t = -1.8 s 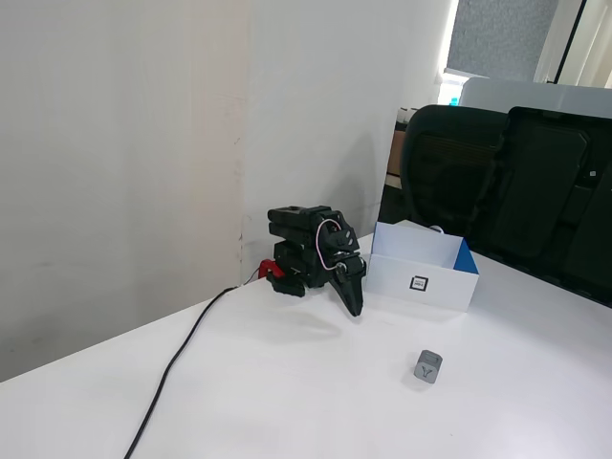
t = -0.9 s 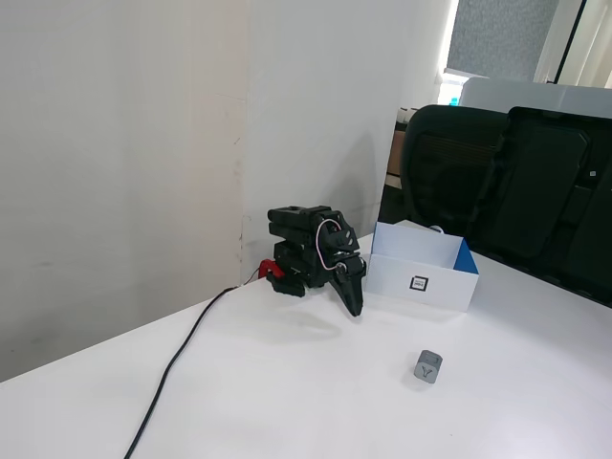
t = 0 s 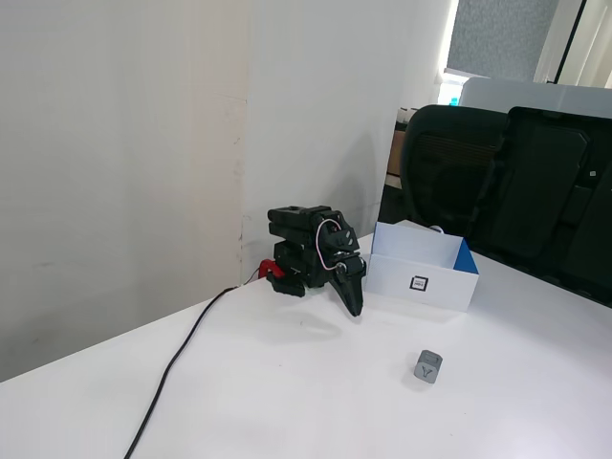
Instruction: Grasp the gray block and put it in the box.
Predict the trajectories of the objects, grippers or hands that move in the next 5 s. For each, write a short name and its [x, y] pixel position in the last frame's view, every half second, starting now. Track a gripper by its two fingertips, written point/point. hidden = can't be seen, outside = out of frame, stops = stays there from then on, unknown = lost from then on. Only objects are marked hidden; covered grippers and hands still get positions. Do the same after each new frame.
black robot gripper: [355, 316]/[359, 315] [355, 316]/[359, 315] [357, 316]/[361, 314] [359, 310]/[363, 309] [369, 287]/[373, 284] [362, 295]/[366, 294] [367, 297]/[372, 297] [374, 300]/[392, 302] [381, 310]/[409, 315] [390, 324]/[422, 332] [404, 333]/[441, 342]

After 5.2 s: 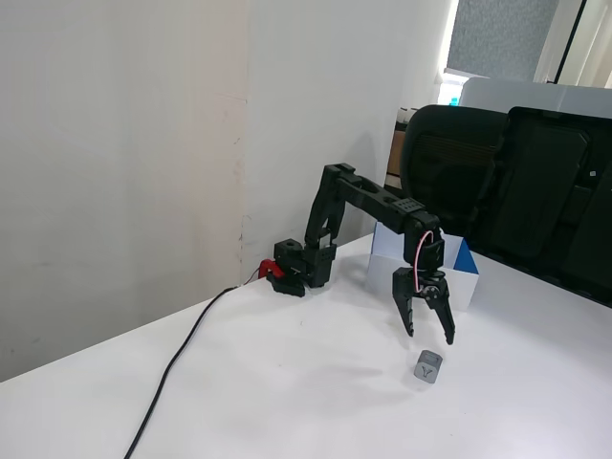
gray block: [428, 366] [428, 366] [421, 363] [414, 360] [419, 324] [423, 288] [424, 257] [410, 246] [396, 235] [387, 234] [402, 263]
black robot gripper: [411, 336]/[450, 344] [408, 343]/[448, 354] [405, 350]/[437, 360] [402, 358]/[427, 367] [406, 324]/[431, 329] [411, 290]/[435, 290] [413, 261]/[436, 257] [401, 251]/[421, 245] [390, 242]/[405, 234] [381, 234]/[395, 224] [382, 236]/[401, 225]

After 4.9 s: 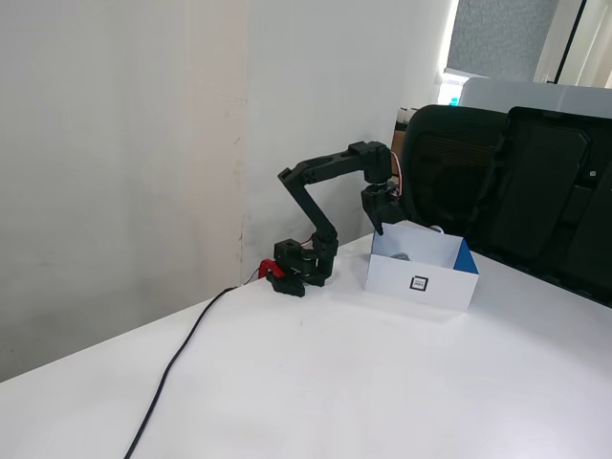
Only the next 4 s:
gray block: [400, 262] [413, 268] stops
black robot gripper: [381, 235]/[401, 223] [389, 239]/[401, 233] [395, 244]/[401, 242] [384, 261]/[390, 259] [375, 278]/[380, 275] [374, 293]/[379, 290] [373, 308]/[378, 305] [372, 313]/[377, 310] [371, 313]/[376, 310]

